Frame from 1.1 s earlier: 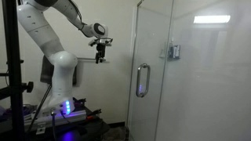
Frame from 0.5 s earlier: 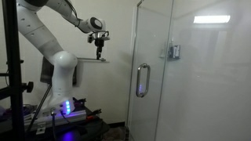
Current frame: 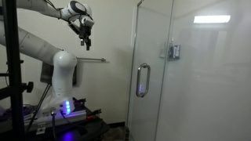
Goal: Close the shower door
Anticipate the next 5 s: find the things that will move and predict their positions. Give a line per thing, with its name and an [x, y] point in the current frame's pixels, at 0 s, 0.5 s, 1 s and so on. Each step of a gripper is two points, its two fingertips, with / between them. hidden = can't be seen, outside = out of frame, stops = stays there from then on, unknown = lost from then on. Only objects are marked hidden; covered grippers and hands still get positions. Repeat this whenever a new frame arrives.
gripper: [83, 45]/[88, 50] [79, 42]/[88, 46] [79, 41]/[92, 45] [77, 44]/[95, 47] [95, 44]/[113, 40] [98, 44]/[115, 39] [120, 47]/[135, 40] [125, 49]/[140, 43] [128, 50]/[143, 42] [132, 53]/[146, 45] [136, 56]/[149, 49]

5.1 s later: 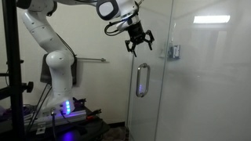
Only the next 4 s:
glass shower door: [191, 70] [192, 70] [192, 70] [193, 70] [196, 70] [198, 70] [200, 71] [203, 71] [207, 71]
gripper: [137, 57]/[151, 50] [140, 62]/[154, 58] [142, 64]/[156, 61] [144, 65]/[158, 61] [147, 66]/[159, 63] [153, 63]/[166, 59] [155, 54]/[168, 52] [158, 54]/[170, 52] [159, 59]/[170, 57]

